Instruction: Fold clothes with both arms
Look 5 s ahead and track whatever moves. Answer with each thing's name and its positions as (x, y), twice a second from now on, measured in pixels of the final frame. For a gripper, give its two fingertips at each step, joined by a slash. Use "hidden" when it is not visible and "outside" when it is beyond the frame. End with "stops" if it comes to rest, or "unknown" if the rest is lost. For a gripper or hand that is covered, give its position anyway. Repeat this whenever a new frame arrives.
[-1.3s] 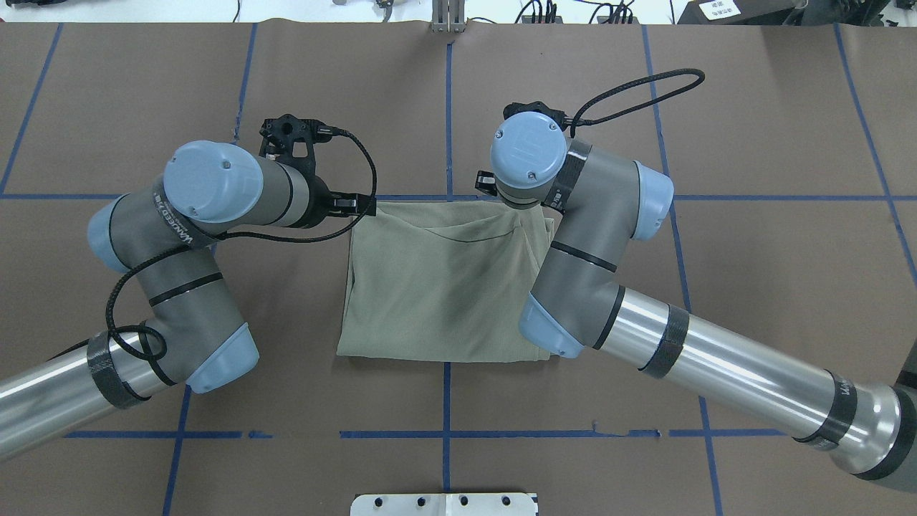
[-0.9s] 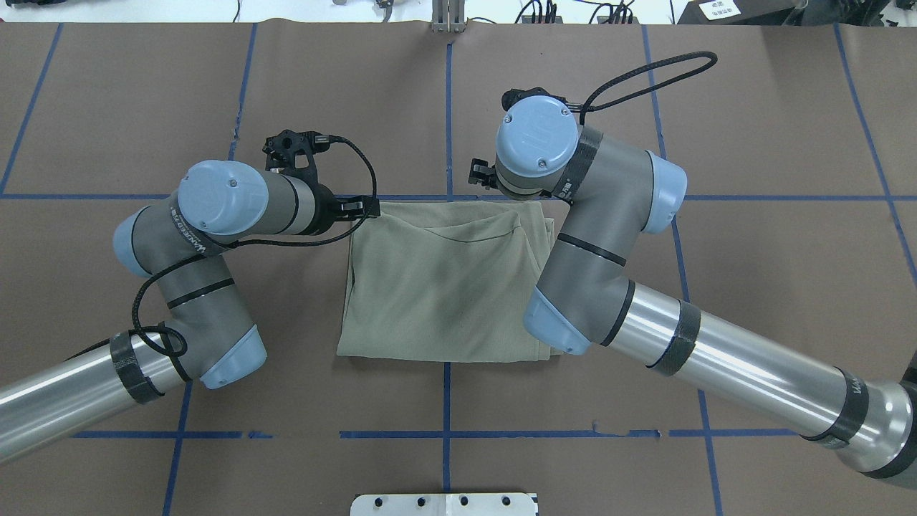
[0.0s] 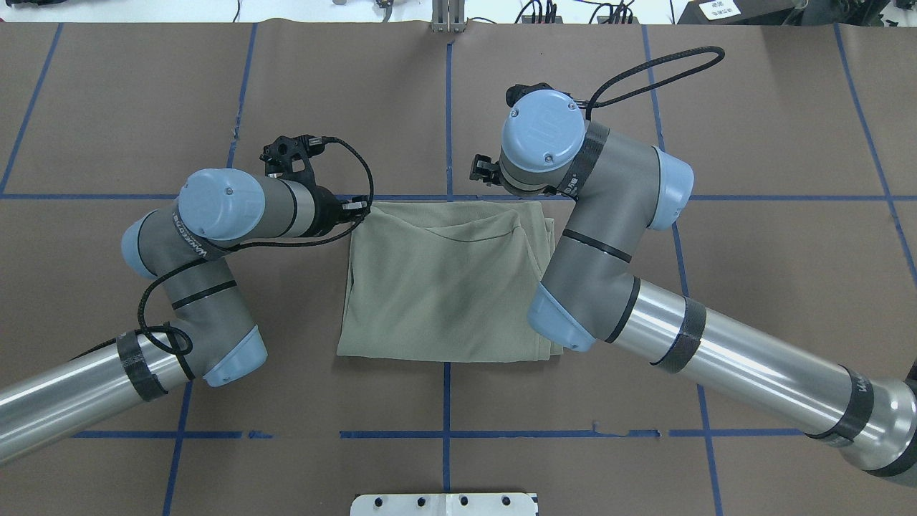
robot's left gripper: (361, 214)/(361, 214) (348, 196)/(349, 196) (337, 190)/(344, 190) (244, 146)/(287, 158) (51, 83)/(107, 115) outside outside outside outside stops
robot's right gripper: (491, 181)/(544, 190) (494, 179)/(547, 189) (502, 174)/(555, 182) (594, 137)/(650, 132) (837, 118)/(896, 96) outside outside outside outside outside outside

